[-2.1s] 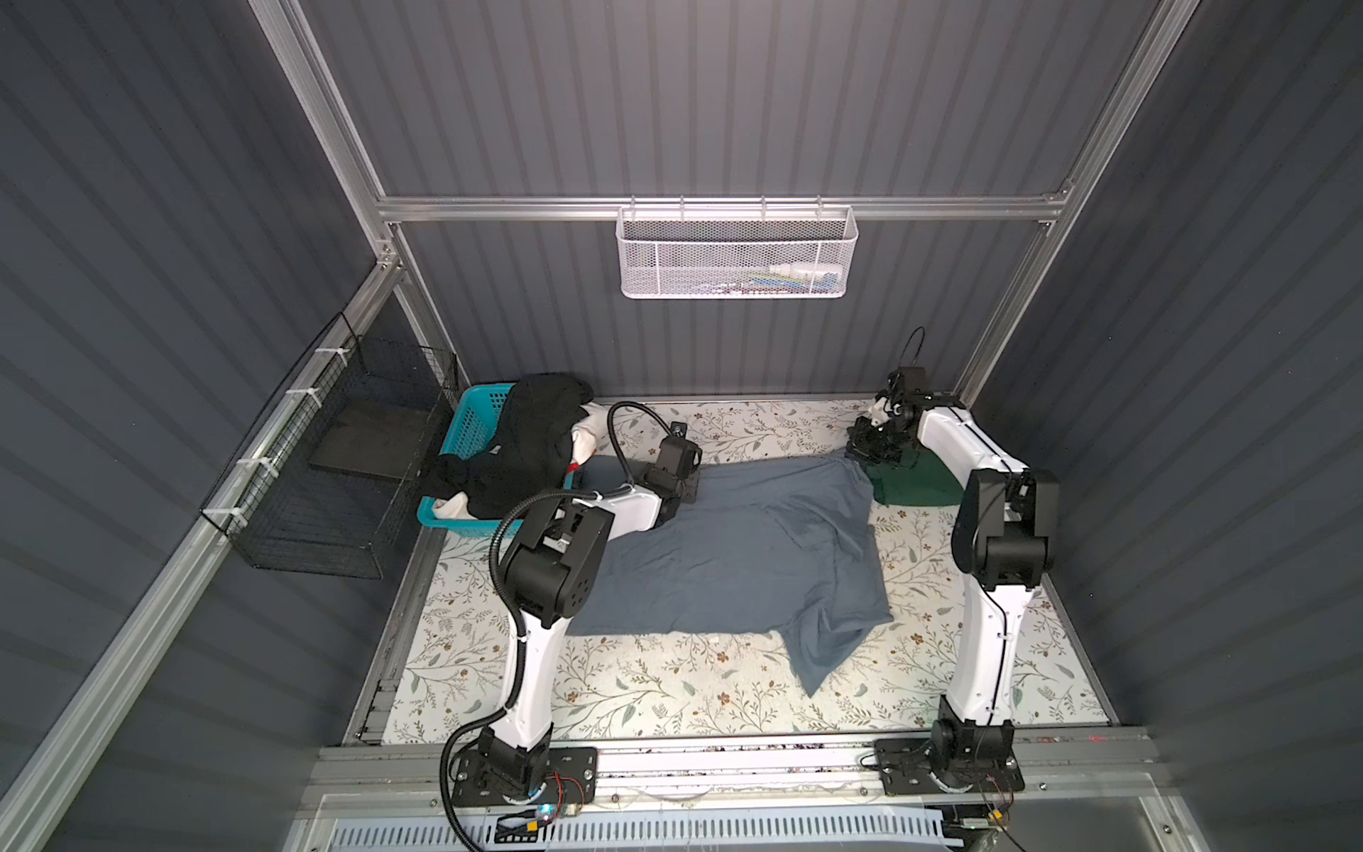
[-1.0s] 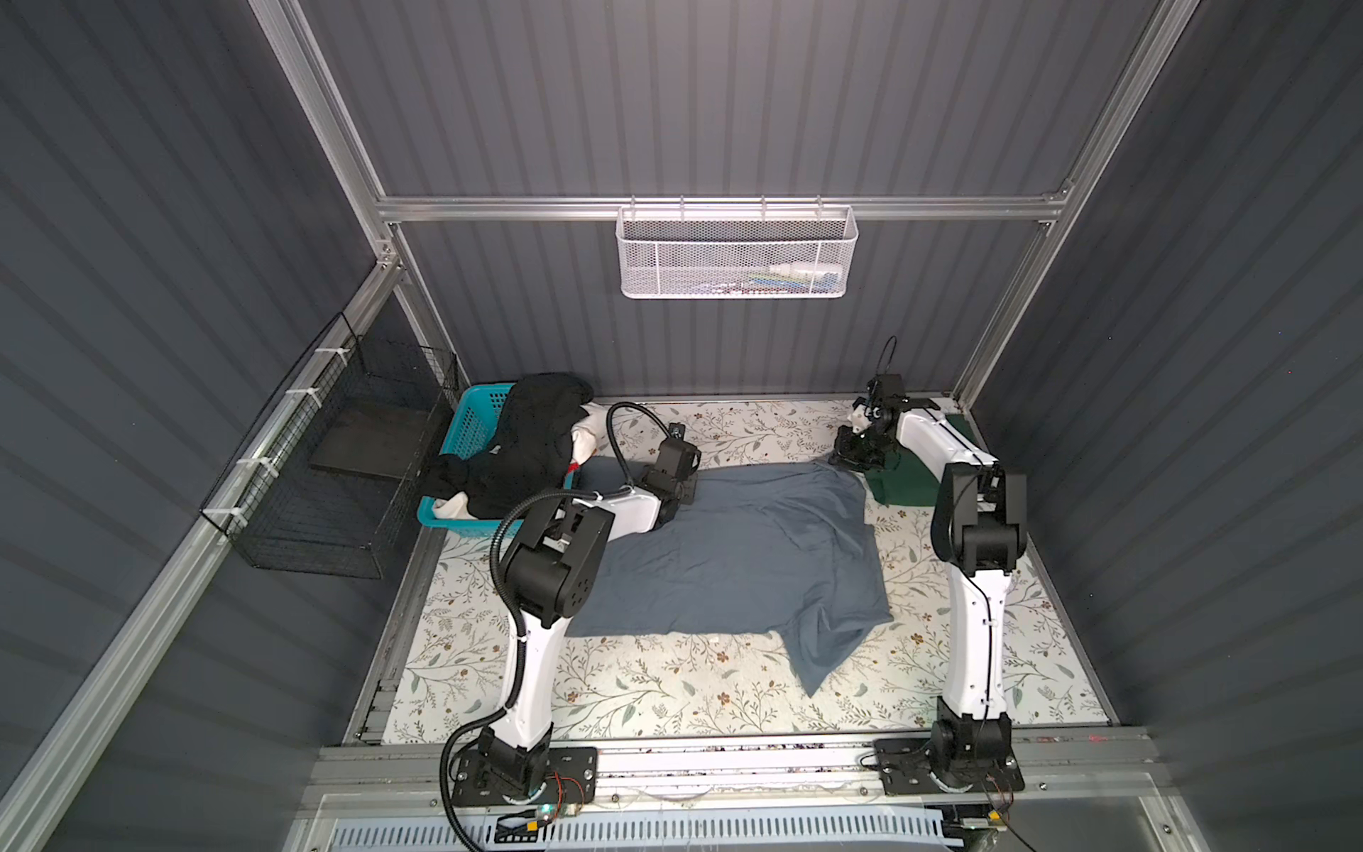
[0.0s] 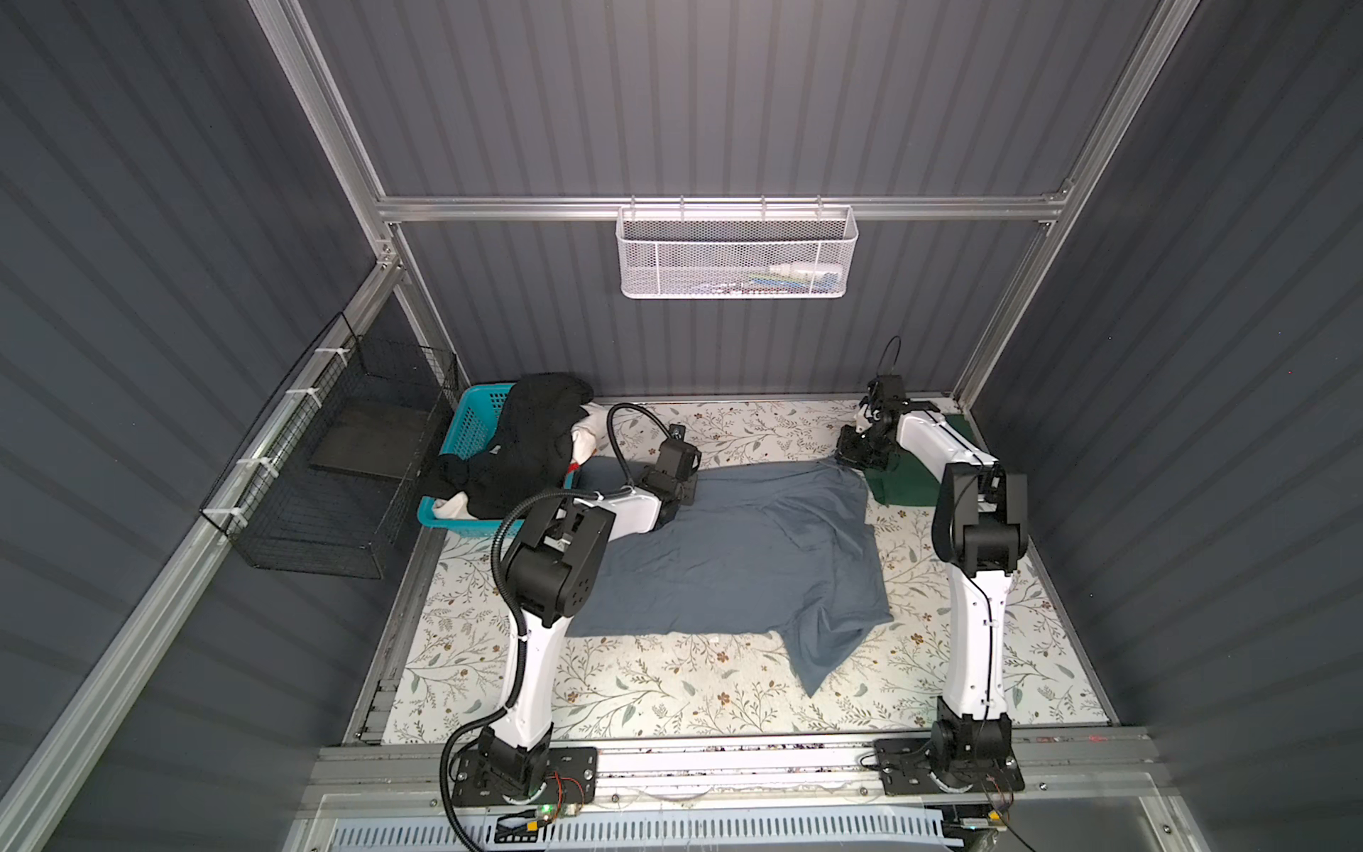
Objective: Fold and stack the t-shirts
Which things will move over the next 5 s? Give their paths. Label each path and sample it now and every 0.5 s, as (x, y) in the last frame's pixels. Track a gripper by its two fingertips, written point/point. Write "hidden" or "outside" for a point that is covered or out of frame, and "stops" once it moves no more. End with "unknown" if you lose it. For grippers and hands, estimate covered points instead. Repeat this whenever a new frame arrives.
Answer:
left gripper: (686, 471)/(692, 471) (686, 471)/(692, 471) (686, 471)/(693, 471) (689, 467)/(697, 472) (707, 452)/(714, 469) (740, 454)/(740, 485) (778, 500)/(776, 526) (794, 509)/(792, 536) stops
right gripper: (837, 456)/(843, 462) (848, 449)/(854, 456) (852, 445)/(858, 452) (860, 435)/(868, 442) (859, 445)/(873, 458) (852, 521)/(873, 538) (854, 527)/(871, 542) (856, 511)/(873, 528) stops

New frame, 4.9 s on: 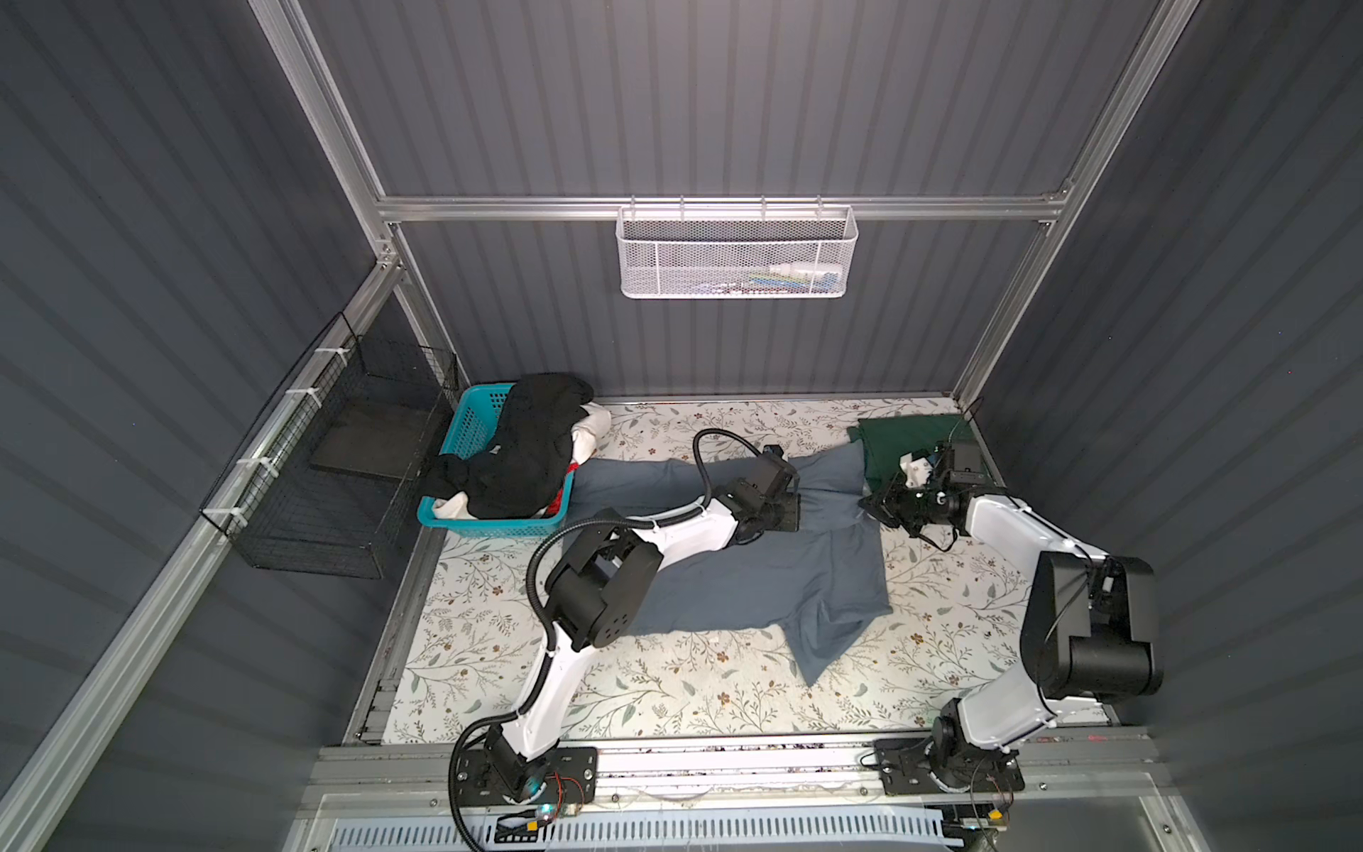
left gripper: (799, 498)/(797, 526) (790, 503)/(788, 530) (786, 511)/(784, 539) (771, 510)/(770, 543) (709, 536)/(713, 571) (651, 586)/(659, 615) (631, 603)/(643, 629) (620, 608)/(636, 632) (612, 609)/(629, 631) stops
right gripper: (860, 503)/(875, 520) (867, 522)/(882, 537) (869, 535)/(884, 550) (875, 538)/(890, 553) (882, 580)/(897, 597) (862, 623)/(877, 639) (853, 629)/(868, 644) (855, 628)/(868, 643) (861, 630)/(871, 642) stops

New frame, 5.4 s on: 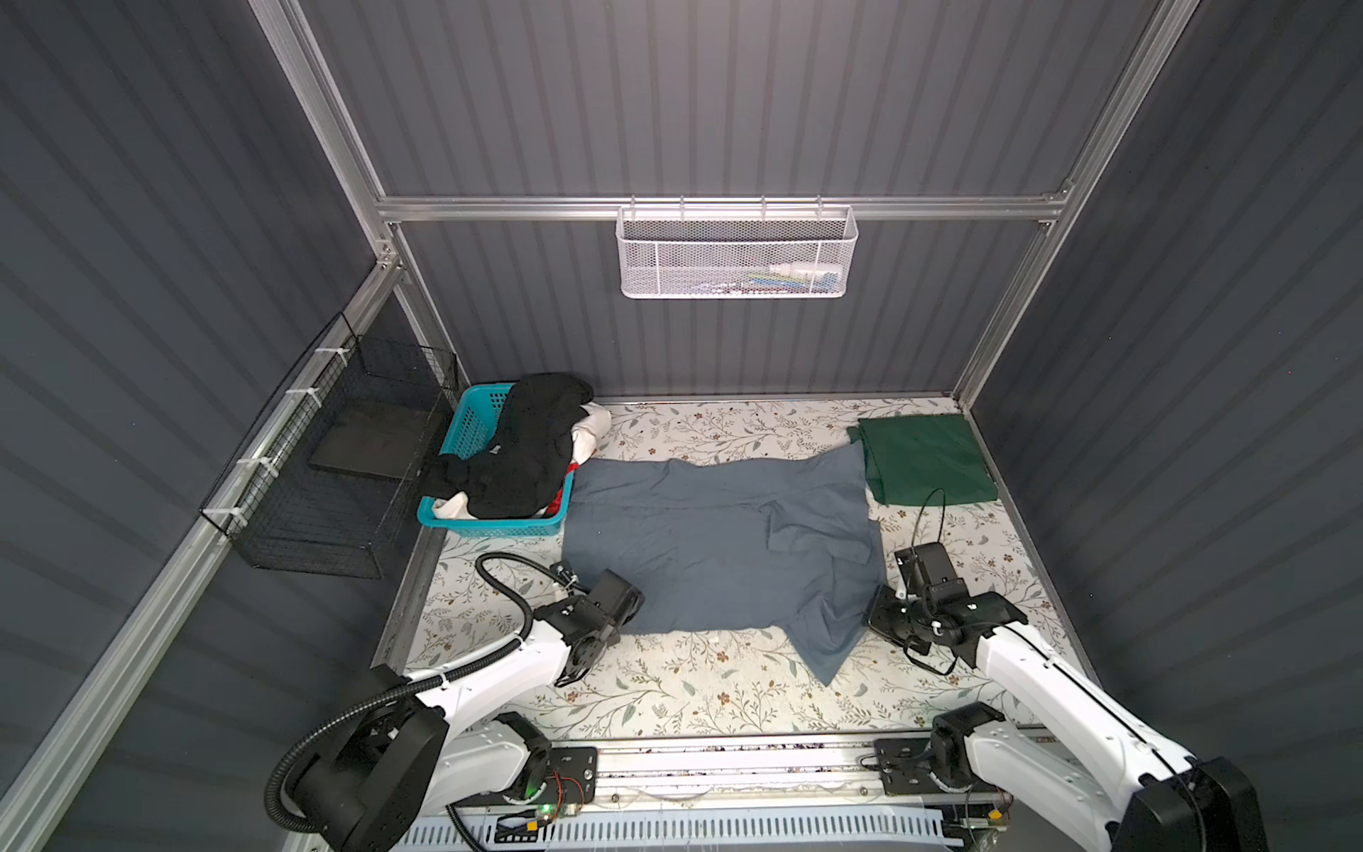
blue-grey t-shirt: (735, 547) (737, 547) (737, 547) (733, 540) (735, 527) (735, 522) stops
left gripper: (616, 609)/(622, 620) (611, 609)/(618, 616) (610, 603)/(617, 610) (624, 578)/(631, 584) (626, 551)/(633, 558) (626, 540)/(633, 546) (626, 528)/(633, 535) (628, 511)/(634, 517) (625, 500)/(631, 507) (624, 497)/(630, 503) (625, 484)/(634, 496)
right gripper: (869, 618)/(873, 626) (884, 628)/(888, 635) (882, 623)/(886, 629) (858, 572)/(862, 579) (848, 531)/(852, 538) (850, 515)/(854, 522) (852, 499)/(856, 506) (850, 486)/(854, 492) (846, 478)/(851, 485) (844, 472)/(848, 478) (849, 473)/(858, 484)

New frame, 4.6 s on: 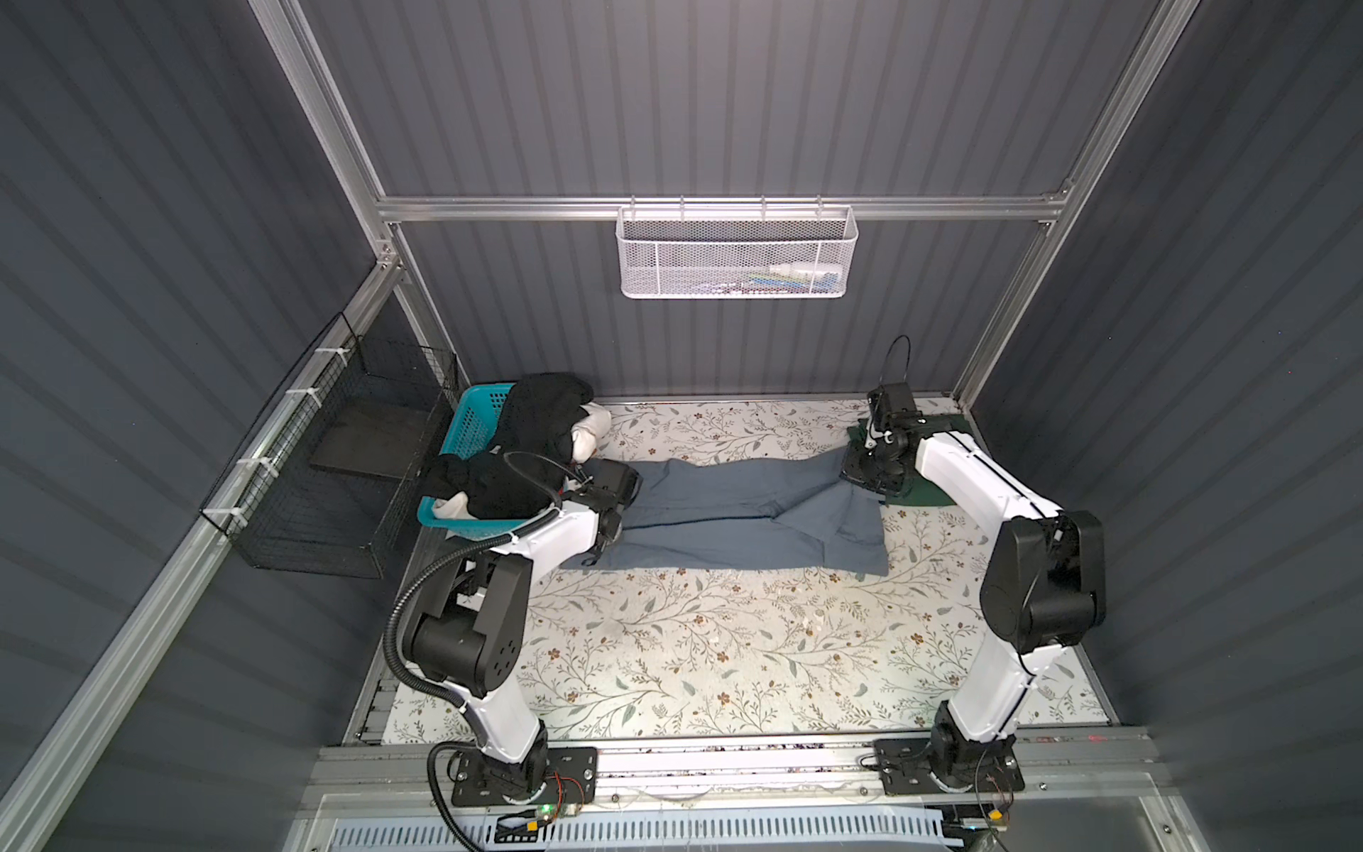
left gripper: (624, 496)/(630, 503) (627, 486)/(634, 500) (634, 496)/(639, 520) (660, 516)/(663, 544) (671, 535)/(673, 561) (664, 551)/(666, 569) (662, 561)/(664, 573) (650, 575)/(650, 594) (658, 539)/(660, 569) (662, 522)/(664, 552) (664, 524)/(667, 554)
right gripper: (843, 471)/(848, 477) (852, 484)/(861, 495) (867, 537)/(879, 551) (868, 561)/(881, 576) (868, 563)/(880, 575) (872, 557)/(880, 568) (882, 556)/(886, 565) (886, 567)/(892, 575) (875, 556)/(888, 571) (822, 535)/(839, 550) (814, 509)/(828, 526)

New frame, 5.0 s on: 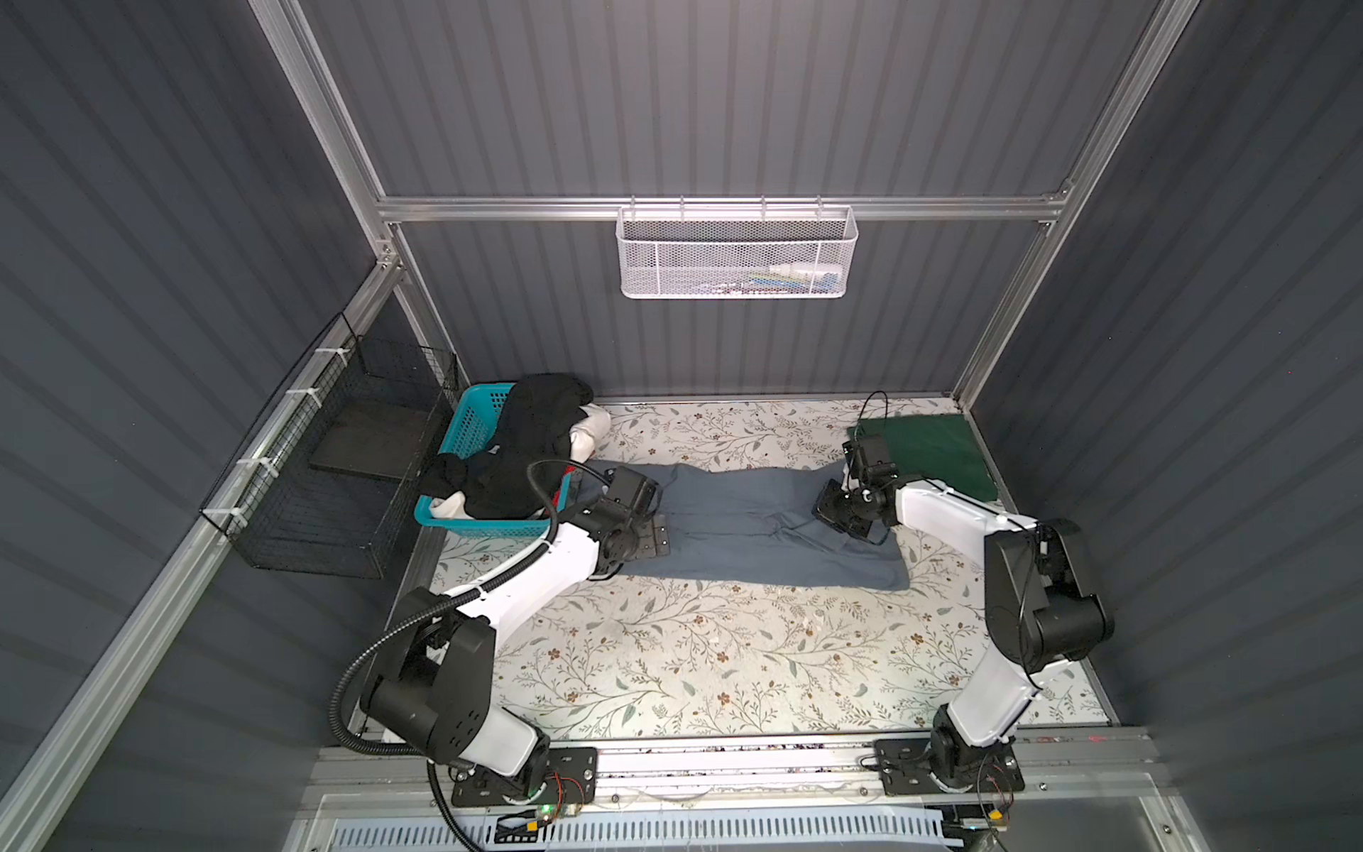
right gripper: (814, 509)/(828, 526) (818, 535)/(833, 550) (811, 541)/(826, 554) (809, 531)/(824, 544) (805, 524)/(820, 536) (805, 522)/(820, 533) (807, 527)/(821, 535) (808, 529)/(817, 536) (799, 507)/(808, 514) (787, 494)/(799, 500) (802, 476)/(812, 492)

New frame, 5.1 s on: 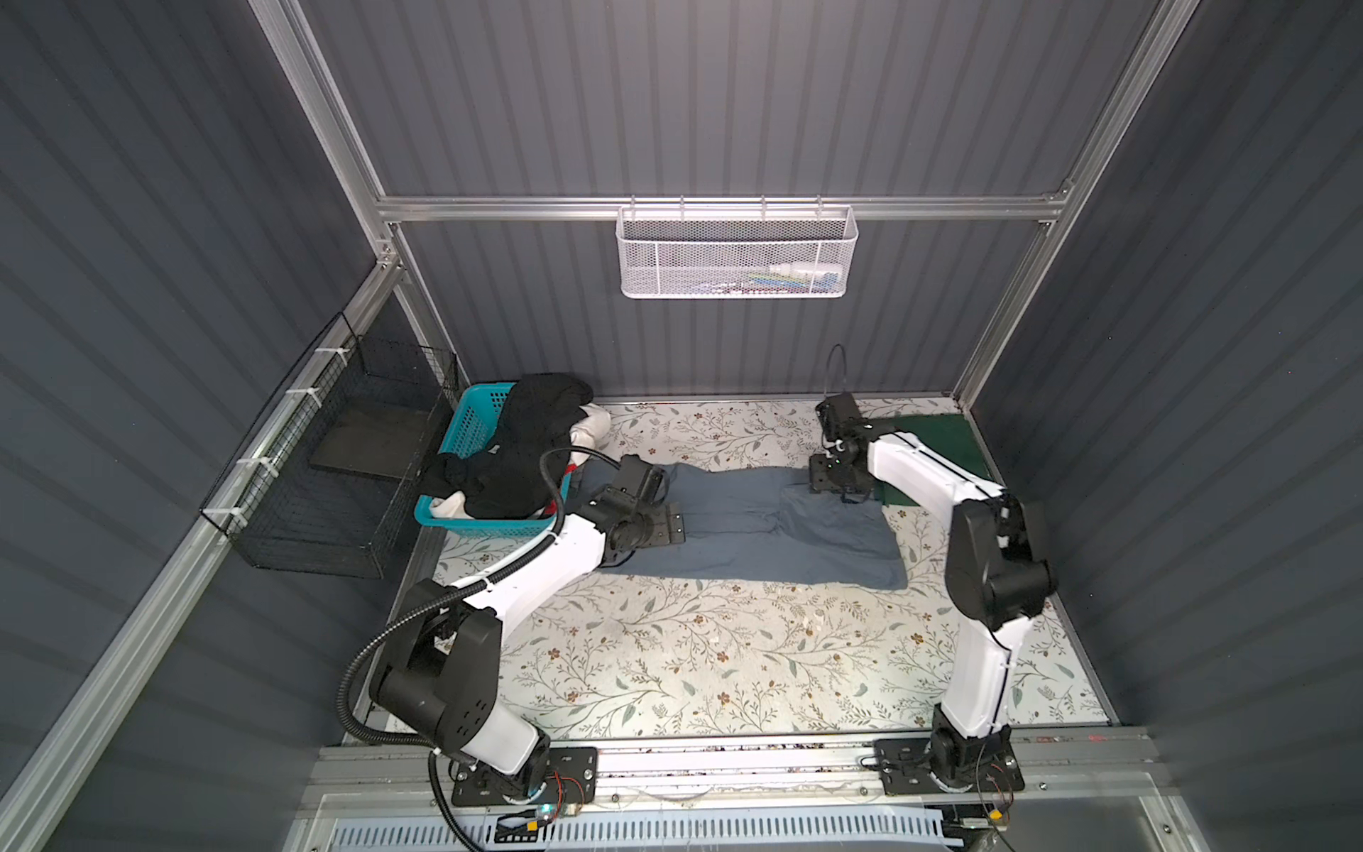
left gripper: (679, 511)/(684, 541) (756, 477)/(756, 513) (796, 496)/(789, 528) (803, 503)/(794, 535) (801, 503)/(793, 535) (783, 507)/(776, 536) (727, 512)/(722, 538) (693, 529)/(688, 552) (682, 549)/(678, 568) (683, 571)/(678, 583) (699, 606)/(692, 618)
right gripper: (809, 471)/(818, 490) (873, 522)/(886, 535) (863, 508)/(875, 517) (860, 497)/(870, 506) (860, 481)/(869, 490) (860, 474)/(869, 483) (838, 503)/(848, 512) (817, 515)/(828, 523) (810, 508)/(820, 517) (803, 499)/(814, 507) (792, 490)/(803, 497)

